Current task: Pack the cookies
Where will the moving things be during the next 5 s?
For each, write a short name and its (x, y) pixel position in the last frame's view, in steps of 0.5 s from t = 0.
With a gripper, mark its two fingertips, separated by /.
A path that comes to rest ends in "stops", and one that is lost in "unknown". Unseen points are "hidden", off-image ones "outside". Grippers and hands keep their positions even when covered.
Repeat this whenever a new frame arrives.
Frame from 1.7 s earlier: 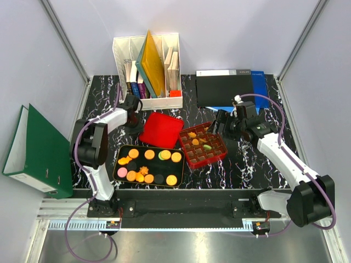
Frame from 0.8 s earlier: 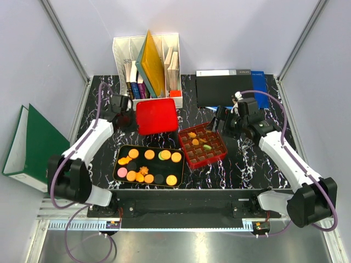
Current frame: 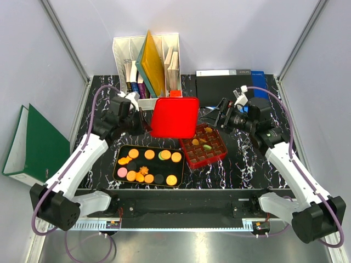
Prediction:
red square lid: (175, 118) (174, 123) (176, 126) (180, 127) hidden hidden (219, 123) (216, 127) (208, 128) (206, 125) (208, 121)
left gripper: (152, 129)/(150, 131) (152, 135)/(149, 137) (153, 138)/(150, 140) (156, 134)/(150, 137) (157, 126)/(150, 131) (158, 119)/(151, 124) (168, 112)/(158, 117) (182, 108)/(173, 116) (193, 115)/(183, 125) (195, 120)/(188, 125) (196, 119)/(192, 122)
right gripper: (200, 118)/(207, 123) (191, 122)/(199, 126) (187, 124)/(193, 127) (189, 125)/(193, 127) (206, 125)/(211, 129) (221, 125)/(224, 130) (221, 125)/(218, 129) (217, 130)/(214, 134) (209, 131)/(206, 134) (207, 129)/(204, 133) (217, 125)/(213, 130)

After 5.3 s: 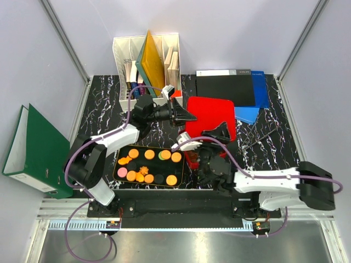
red square lid: (211, 118) (205, 108) (201, 127) (195, 133) (194, 140) (198, 141) (198, 143) (199, 145) stops
left gripper: (197, 118)/(194, 121) (194, 108)/(190, 110) (193, 127)/(189, 129) (188, 133)/(184, 136) (187, 140)/(184, 142) (188, 142)/(185, 144) (188, 145)/(184, 146) (188, 148)/(182, 149) (189, 151)/(178, 155) (188, 150)/(177, 152) (189, 148)/(177, 147)
right gripper: (225, 122)/(220, 128) (256, 131)/(261, 140) (249, 121)/(246, 139) (229, 121)/(233, 145) (234, 128)/(243, 151) (230, 131)/(241, 154) (222, 132)/(230, 155) (218, 133)/(223, 154) (224, 132)/(228, 152) (226, 130)/(234, 137) (225, 133)/(236, 137)

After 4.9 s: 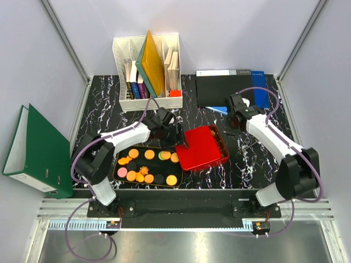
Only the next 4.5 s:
left gripper: (188, 147)/(177, 147) (192, 148)/(180, 147) (193, 145)/(180, 144) (194, 143)/(180, 142) (194, 143)/(180, 140) (191, 138)/(178, 137) (189, 135)/(177, 135) (192, 137)/(179, 137) (196, 139)/(183, 139) (197, 137)/(184, 138)
right gripper: (225, 131)/(236, 135) (225, 139)/(235, 141) (222, 144)/(231, 149) (222, 143)/(231, 148) (224, 142)/(233, 147) (227, 142)/(237, 147) (220, 134)/(227, 139) (211, 134)/(218, 138) stops

